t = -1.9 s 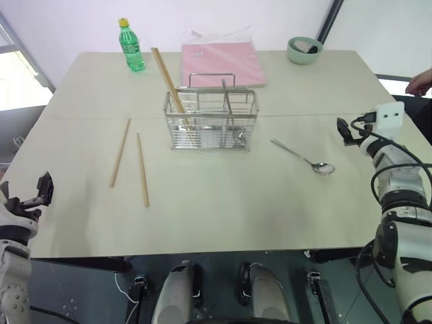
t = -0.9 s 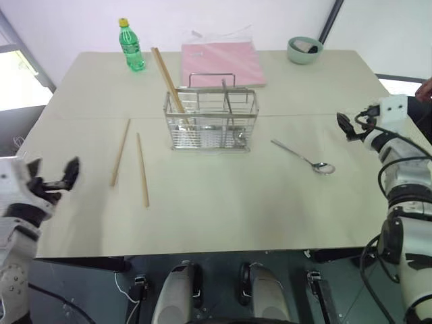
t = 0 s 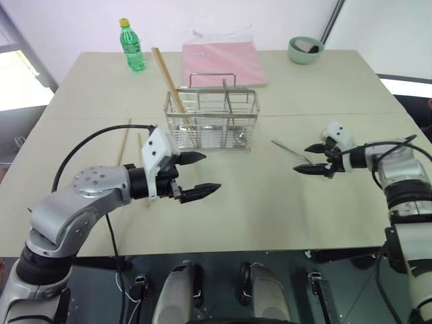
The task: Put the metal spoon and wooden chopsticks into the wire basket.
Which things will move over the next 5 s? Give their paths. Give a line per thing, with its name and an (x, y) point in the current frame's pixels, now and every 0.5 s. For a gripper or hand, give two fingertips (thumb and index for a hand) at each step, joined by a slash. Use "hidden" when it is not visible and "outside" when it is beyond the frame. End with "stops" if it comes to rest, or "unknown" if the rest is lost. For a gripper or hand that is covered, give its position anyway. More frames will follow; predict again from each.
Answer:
metal spoon: (306, 158) (304, 156) (272, 112) (241, 68) (226, 77) (219, 87) (222, 88) (224, 87) (222, 87) (225, 87) (230, 86)
wooden chopstick: (121, 153) (121, 153) (119, 154) (117, 154) (117, 155) (117, 155) (120, 154) (121, 153) (121, 153) (139, 113) (171, 47)
left gripper: (221, 185)/(207, 157) (221, 182)/(206, 153) (216, 168)/(199, 142) (212, 155)/(192, 130) (208, 148)/(187, 124) (195, 129)/(170, 110) (142, 111)/(115, 107) (133, 133)/(113, 132) (132, 140)/(115, 138) (142, 94)/(134, 93) (168, 16)/(161, 16)
right gripper: (293, 168)/(304, 150) (295, 155)/(298, 151) (266, 111)/(269, 109) (236, 67)/(241, 66) (224, 61)/(237, 60) (239, 52)/(255, 51) (262, 86)/(270, 67) (267, 134)/(270, 115) (274, 132)/(280, 114) (278, 130)/(285, 114) (283, 128)/(290, 113)
human hand: (431, 108)/(429, 103) (429, 112)/(424, 105) (427, 111)/(423, 103) (426, 109)/(421, 102) (425, 109)/(420, 101) (425, 108)/(420, 101) outside (431, 113)/(428, 106) (430, 112)/(426, 104) outside outside

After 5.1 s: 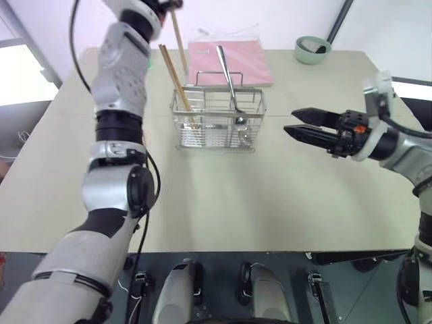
wooden chopstick: (178, 34) (184, 61) (184, 81) (188, 81) stops
wooden chopstick: (147, 167) hidden (147, 167) (149, 167) (147, 167) (145, 167) (167, 116) (189, 65) (189, 46) (184, 60) (178, 84)
left gripper: (173, 0)/(166, 0) (156, 12)/(139, 14) (127, 28)/(97, 32) (128, 66)/(102, 69) (142, 110)/(121, 110) (149, 143)/(139, 143) (166, 83)/(158, 83) (183, 24)/(176, 24) (181, 4)/(173, 4) (184, 16)/(170, 17) (192, 49)/(165, 43)
right gripper: (283, 128)/(291, 113) (288, 124)/(296, 111) (290, 122)/(298, 109) (289, 125)/(297, 111) (288, 128)/(297, 114) (288, 130)/(297, 117) (291, 128)/(300, 115) (293, 126)/(302, 114) (294, 123)/(303, 112) stops

